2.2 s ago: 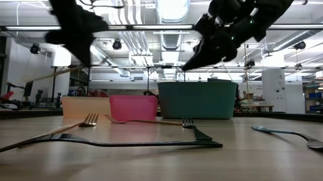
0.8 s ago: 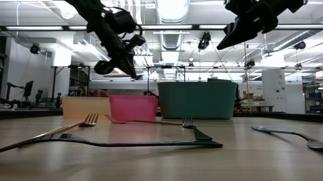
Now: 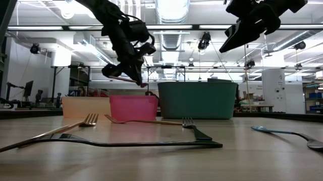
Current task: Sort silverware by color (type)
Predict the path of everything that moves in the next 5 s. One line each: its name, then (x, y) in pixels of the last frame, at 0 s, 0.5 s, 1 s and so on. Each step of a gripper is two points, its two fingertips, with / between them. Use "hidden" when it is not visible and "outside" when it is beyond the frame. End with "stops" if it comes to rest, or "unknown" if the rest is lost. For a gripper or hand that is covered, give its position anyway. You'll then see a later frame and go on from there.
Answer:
copper fork: (128, 81) (126, 84) (125, 95) (125, 96) (124, 100) stops
robot's left gripper: (139, 84)/(139, 84) (134, 87)/(134, 87) (133, 97)/(133, 97) (133, 98)/(134, 98) (148, 60)/(149, 58) (139, 4)/(138, 1) (115, 5)/(114, 1) (97, 19)/(95, 16) (103, 24)/(102, 21) (108, 25)/(107, 22) (110, 26)/(109, 23)
robot's right gripper: (221, 51)/(220, 52) (222, 51)/(220, 52) (223, 52)/(222, 53) (223, 52)/(221, 52) (217, 45)/(216, 47) (214, 41)/(213, 43) (201, 20)/(201, 23) (191, 34)/(192, 38) (208, 40)/(210, 45) (238, 47)/(244, 53) (232, 44)/(238, 48)

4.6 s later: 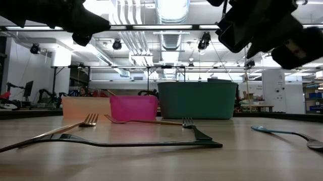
dark metal fork: (197, 131) (197, 131) (197, 131) (198, 130) (206, 129) (192, 89) (189, 61) (190, 60) (189, 64) (188, 77) hidden
robot's left gripper: (109, 26)/(108, 24) (110, 26)/(109, 24) (108, 26)/(107, 23) (109, 26)/(109, 24) (108, 26)/(108, 25) (107, 16)/(107, 14) (105, 9)/(106, 7) (104, 14)/(105, 14) (103, 24)/(104, 23) (101, 26)/(102, 26) (97, 29)/(98, 30)
robot's right gripper: (243, 48)/(250, 54) (227, 50)/(234, 54) (196, 116)/(207, 118) (183, 128)/(199, 129) (198, 148)/(202, 148) (179, 80)/(179, 80) (173, 50)/(173, 50) (186, 51)/(186, 51) (180, 54)/(180, 54) (187, 81)/(187, 81) (189, 101)/(188, 101)

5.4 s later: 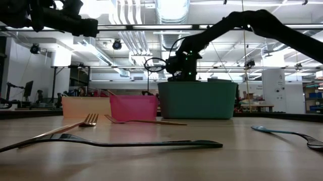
robot's left gripper: (97, 30)/(99, 31) (98, 32)/(99, 33) (98, 33)/(99, 33) (101, 22)/(103, 20) (112, 23)/(113, 20) (90, 38)/(90, 34) (39, 52)/(39, 51) (6, 79)/(6, 79) outside outside outside
robot's right gripper: (188, 107)/(188, 107) (187, 108)/(187, 108) (187, 108)/(187, 108) (189, 106)/(189, 106) (182, 69)/(183, 70) (169, 28)/(169, 28) (190, 28)/(190, 29) (213, 51)/(213, 51) (218, 43)/(217, 43) (219, 46)/(218, 46) (216, 43)/(216, 43)

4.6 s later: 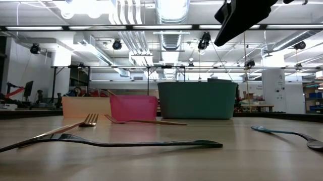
bronze-toned fork: hidden hidden hidden hidden hidden hidden hidden (102, 33) (108, 37) (118, 43) (128, 50)
robot's left gripper: outside outside outside outside outside outside outside (89, 32)/(89, 32) (122, 39)/(122, 39) (135, 43)/(135, 43) (137, 44)/(137, 44)
robot's right gripper: (218, 45)/(218, 45) (216, 43)/(216, 43) (216, 43)/(216, 43) (216, 43)/(216, 43) (216, 43)/(216, 43) (215, 43)/(215, 43) (214, 59)/(214, 59) (178, 31)/(177, 32) (160, 24)/(161, 25) (144, 34)/(144, 36) (139, 38)/(139, 39)

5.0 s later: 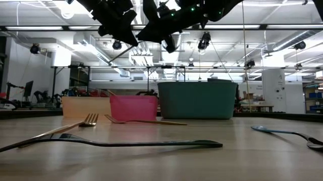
bronze-toned fork: (128, 50) (129, 67) hidden hidden hidden hidden hidden hidden hidden hidden hidden
robot's left gripper: (137, 44)/(137, 44) (138, 43)/(138, 43) (133, 48)/(135, 48) (126, 57)/(127, 56) (128, 59)/(129, 58) (124, 45)/(123, 43) (129, 36)/(129, 33) (121, 41)/(121, 38) (118, 21)/(116, 15) outside (105, 12)/(102, 6)
robot's right gripper: (139, 38)/(139, 39) (141, 43)/(141, 43) (153, 41)/(153, 41) (168, 56)/(168, 56) (184, 63)/(184, 63) (192, 54)/(192, 54) (207, 54)/(207, 54) (242, 41)/(242, 41) (258, 33)/(258, 33) (267, 57)/(267, 57) (265, 72)/(251, 74)

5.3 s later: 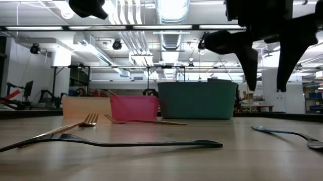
bluish metal fork: (294, 136) (294, 136) (294, 136) (294, 136) (294, 136) (294, 136) (294, 136) (275, 136) (250, 122) (215, 86) (181, 51)
robot's left gripper: (103, 16)/(99, 11) (100, 21)/(96, 16) (100, 24)/(96, 20) (93, 25)/(89, 21) (100, 21)/(97, 19) (105, 16)/(102, 13) (110, 15)/(108, 13) (112, 13)/(111, 11) (114, 13)/(113, 12) (114, 3)/(113, 2) outside
robot's right gripper: (280, 90)/(256, 90) (282, 114)/(261, 113) (280, 115)/(259, 114) (268, 120)/(251, 119) (285, 119)/(268, 118) (287, 121)/(264, 119) (292, 128)/(264, 127) (302, 170)/(279, 167) (266, 138)/(265, 138) (194, 74)/(194, 74) (165, 9)/(165, 9)

